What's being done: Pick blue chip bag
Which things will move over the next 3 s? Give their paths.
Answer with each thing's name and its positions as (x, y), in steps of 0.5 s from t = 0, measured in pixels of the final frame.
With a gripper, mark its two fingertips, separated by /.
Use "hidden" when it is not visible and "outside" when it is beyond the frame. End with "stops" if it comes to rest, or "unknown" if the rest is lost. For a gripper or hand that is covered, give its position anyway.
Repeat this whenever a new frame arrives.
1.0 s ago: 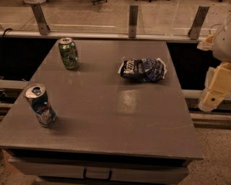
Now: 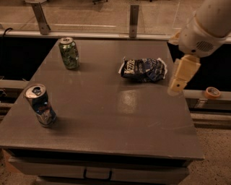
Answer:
blue chip bag: (143, 70) (143, 70) (143, 70) (143, 70) (142, 71) (136, 66) (127, 56)
robot gripper: (173, 93)/(170, 42) (161, 86)/(162, 43) (154, 84)/(157, 46) (151, 82)/(153, 52) (147, 78)/(148, 63) (142, 69)/(143, 57) (135, 56)/(135, 46)

